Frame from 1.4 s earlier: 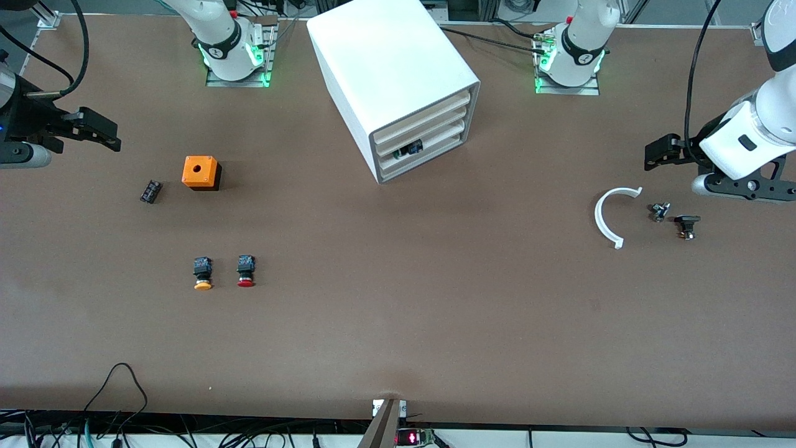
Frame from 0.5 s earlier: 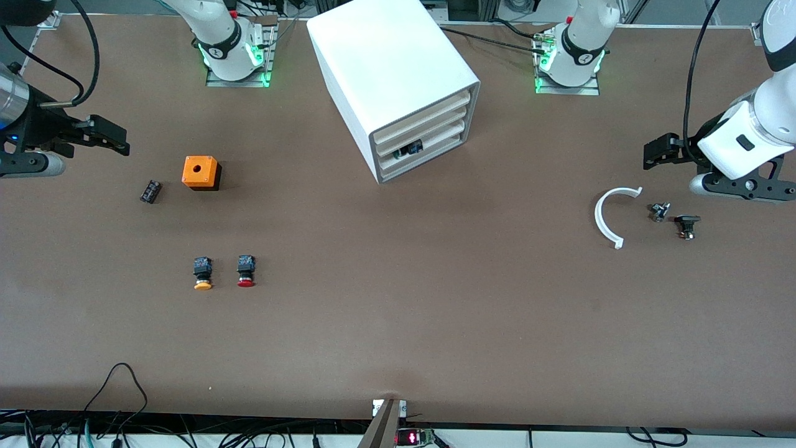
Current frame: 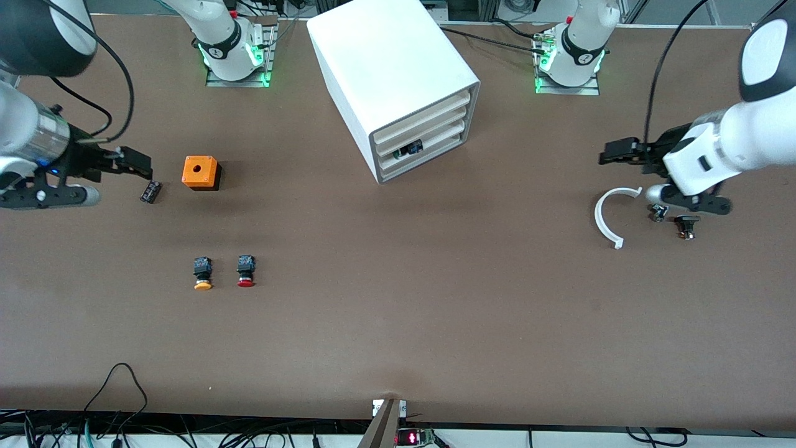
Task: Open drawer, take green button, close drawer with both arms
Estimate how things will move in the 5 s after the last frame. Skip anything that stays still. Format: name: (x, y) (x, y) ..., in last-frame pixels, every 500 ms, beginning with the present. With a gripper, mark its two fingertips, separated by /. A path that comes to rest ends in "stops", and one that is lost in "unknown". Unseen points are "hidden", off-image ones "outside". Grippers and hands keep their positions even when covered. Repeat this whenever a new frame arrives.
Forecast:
white drawer: (408, 123) (408, 123) (408, 123) (408, 123) (408, 123) (408, 123) (408, 123) (415, 135) (428, 156) (437, 168) (437, 168)
green push button: (408, 149) (408, 149) (408, 149) (408, 149) (408, 149) (408, 149) (408, 149) (416, 163) (429, 187) (438, 199) (438, 199)
robot's left gripper: (599, 159)/(638, 169) (525, 165)/(544, 179) (478, 158)/(486, 174) (455, 149)/(456, 160) (442, 142)/(442, 151) (438, 136)/(437, 146) (435, 135)/(435, 138) (439, 146)/(439, 148) (460, 176)/(460, 179) (468, 187)/(469, 190) (491, 197)/(499, 207)
robot's right gripper: (102, 178)/(149, 176) (133, 198)/(178, 199) (143, 206)/(186, 209) (173, 218)/(215, 224) (202, 223)/(240, 232) (231, 226)/(267, 240) (265, 228)/(295, 253) (303, 228)/(324, 261) (339, 220)/(356, 255) (381, 198)/(398, 231) (414, 190)/(430, 220)

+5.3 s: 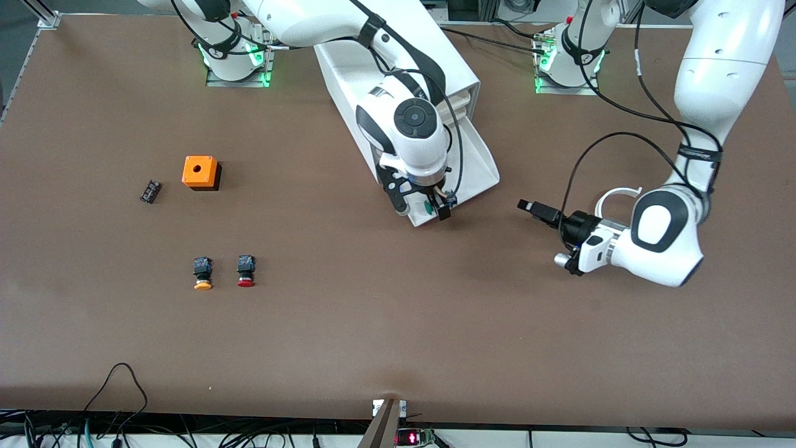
white drawer: (437, 168) (437, 168) (437, 168) (437, 168) (437, 168) (437, 168) (437, 168) (434, 166) (420, 143) (408, 124) (408, 123)
green push button: (438, 199) (438, 199) (438, 199) (440, 200) (431, 206) (381, 214) (317, 243) (286, 262) (286, 269) stops
robot's left gripper: (519, 203)/(532, 213) (562, 206)/(590, 216) (598, 218)/(640, 232) (597, 235)/(642, 249) (573, 240)/(614, 246) (531, 248)/(566, 245) (474, 232)/(504, 222) (453, 212)/(481, 198) (435, 188)/(464, 177) (424, 166)/(454, 156) (420, 159)/(450, 150)
robot's right gripper: (424, 185)/(439, 214) (436, 183)/(450, 211) (438, 184)/(451, 209) (445, 194)/(452, 205) (438, 194)/(446, 205) (379, 206)/(393, 215) (308, 229)/(325, 231) (272, 253)/(288, 253) (277, 261)/(291, 261) (276, 262)/(293, 262) (232, 270)/(268, 273)

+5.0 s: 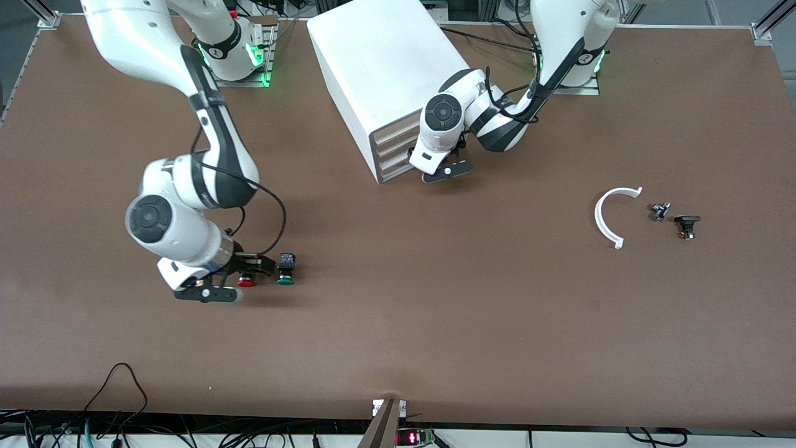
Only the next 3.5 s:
robot's left gripper: (420, 159)/(450, 150) (421, 157)/(451, 148) (458, 177)/(495, 173) (526, 202)/(568, 209) (618, 200)/(662, 212) (642, 164)/(693, 174) (660, 164)/(709, 170) (653, 159)/(704, 166)
robot's right gripper: (230, 270)/(266, 272) (168, 256)/(210, 257) (92, 213)/(138, 217) (65, 157)/(116, 160) (72, 140)/(122, 143) (68, 145)/(119, 148) stops

